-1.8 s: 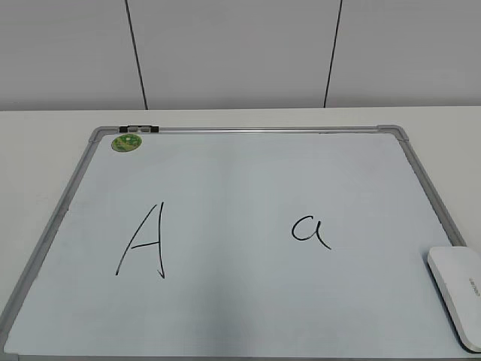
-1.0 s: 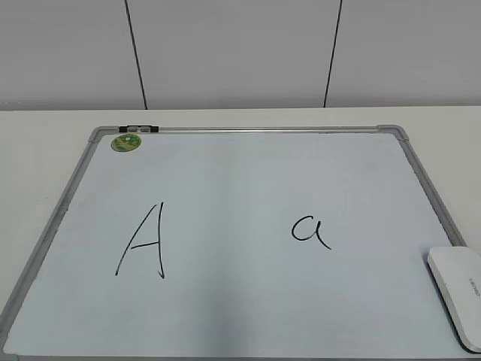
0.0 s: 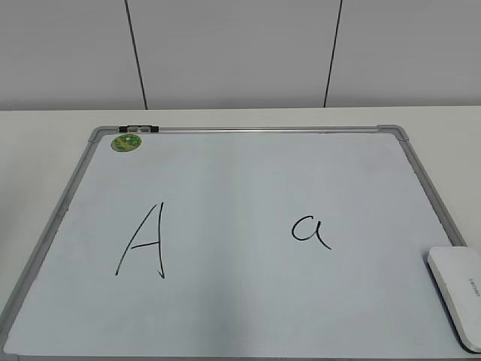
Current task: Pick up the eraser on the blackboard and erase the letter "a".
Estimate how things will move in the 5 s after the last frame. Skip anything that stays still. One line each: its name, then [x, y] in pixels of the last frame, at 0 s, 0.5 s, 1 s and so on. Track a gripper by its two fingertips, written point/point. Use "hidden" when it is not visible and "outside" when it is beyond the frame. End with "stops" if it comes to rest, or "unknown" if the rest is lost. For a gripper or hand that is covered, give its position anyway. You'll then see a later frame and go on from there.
left gripper: outside outside outside outside [37, 204]/[57, 205] [47, 213]/[61, 214] [52, 214]/[60, 214] stops
right gripper: outside outside outside outside outside outside outside outside [467, 291]/[479, 286] [456, 295]/[479, 290] [442, 301]/[479, 296]

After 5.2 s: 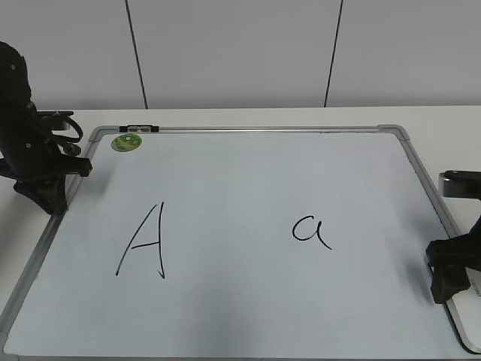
white board eraser: [466, 298] [466, 298] [455, 280] [417, 238] [351, 216] [338, 223] [300, 235] [302, 222] [352, 181] [396, 160] [420, 174]
right gripper: [437, 303]/[479, 298] [441, 306]/[479, 301] [430, 287]/[474, 281] [389, 242]/[445, 236] [327, 222]/[376, 213] [315, 228]/[363, 219] [277, 242]/[325, 230] [278, 229]/[327, 218] [328, 186]/[377, 179] [373, 164]/[422, 161] [397, 178]/[445, 176]

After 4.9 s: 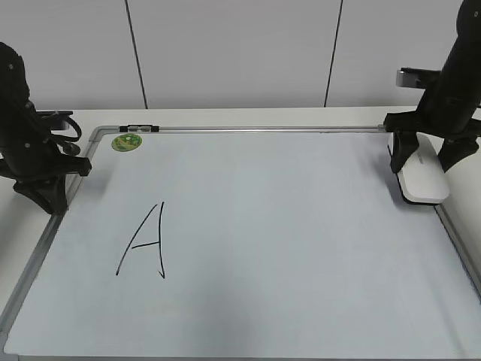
white board eraser: [418, 168] [425, 189] [424, 189] [426, 191] [425, 196] stops
left gripper: [52, 214]/[60, 214] [52, 214]/[61, 214] [52, 214]/[61, 214] [52, 214]/[61, 214] [52, 214]/[61, 214] [51, 209]/[64, 210] [45, 193]/[72, 192] [7, 159]/[48, 160] [0, 181]/[0, 181] outside outside
right gripper: [395, 173]/[443, 171] [401, 194]/[450, 191] [400, 193]/[450, 191] [402, 196]/[452, 192] [401, 201]/[452, 197] [400, 194]/[453, 193] [406, 169]/[460, 170] [422, 135]/[478, 140] [438, 135]/[479, 140] outside outside

